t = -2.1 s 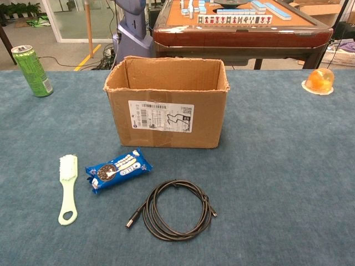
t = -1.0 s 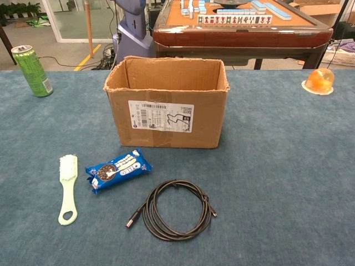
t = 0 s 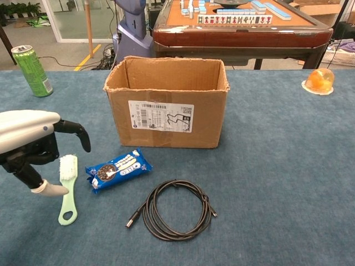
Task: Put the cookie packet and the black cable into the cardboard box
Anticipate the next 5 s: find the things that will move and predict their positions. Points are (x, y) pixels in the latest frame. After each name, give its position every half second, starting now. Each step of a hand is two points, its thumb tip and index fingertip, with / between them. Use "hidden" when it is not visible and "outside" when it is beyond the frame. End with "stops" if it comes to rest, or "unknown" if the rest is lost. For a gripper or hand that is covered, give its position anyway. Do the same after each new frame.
blue Oreo cookie packet: (119, 170) (119, 170) (119, 170) (119, 170) (119, 170) (119, 169) (119, 168) (119, 168) (119, 168) (115, 164) (103, 157)
white and black robot hand: (68, 191)/(88, 151) (83, 193)/(103, 151) (93, 195)/(111, 154) (97, 195)/(114, 153) (98, 192)/(113, 152) (96, 188)/(109, 149) (99, 186)/(111, 150) (105, 187)/(115, 154) (106, 184)/(114, 157) (102, 176)/(109, 154) (89, 170)/(98, 146)

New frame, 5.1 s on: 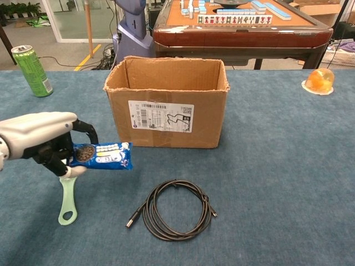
blue Oreo cookie packet: (100, 156) (55, 116) (77, 59) (136, 55) hidden hidden hidden hidden hidden hidden hidden
white and black robot hand: (86, 169)/(96, 145) (39, 130)/(53, 103) (59, 73)/(69, 46) (118, 66)/(124, 42) (134, 74)/(139, 43) (125, 85)/(135, 47) (114, 101)/(133, 57) (110, 150)/(140, 100) (95, 233)/(133, 191) (120, 243)/(153, 212) (139, 232)/(164, 213)

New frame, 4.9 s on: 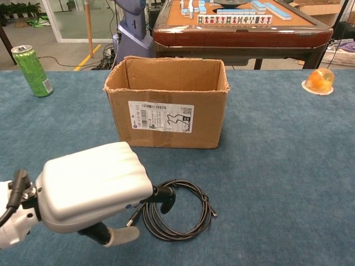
coiled black cable: (175, 211) (175, 211) (175, 211) (175, 211) (175, 211) (171, 213) (160, 211) (152, 205) (126, 139) (130, 73) (163, 69)
white and black robot hand: (139, 232)/(164, 213) (143, 232)/(167, 213) (139, 228)/(163, 210) (143, 233)/(166, 216) (139, 234)/(159, 219) (140, 234)/(151, 223) (139, 235)/(145, 225) (132, 227)/(132, 217) (106, 166)/(102, 155) (115, 101)/(108, 91) (150, 95)/(146, 84)

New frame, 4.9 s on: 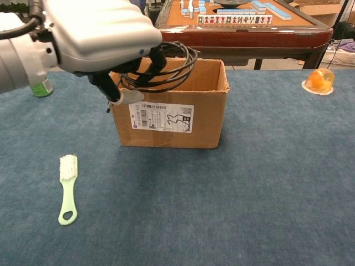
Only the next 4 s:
coiled black cable: (156, 69) (193, 68) (182, 64) (178, 81) hidden hidden hidden hidden hidden
white and black robot hand: (143, 96)/(139, 84) (179, 91)/(175, 81) (171, 84)/(168, 75) (159, 84)/(169, 71) (142, 79)/(170, 56) (94, 73)/(120, 44) (37, 78)/(60, 47) outside outside

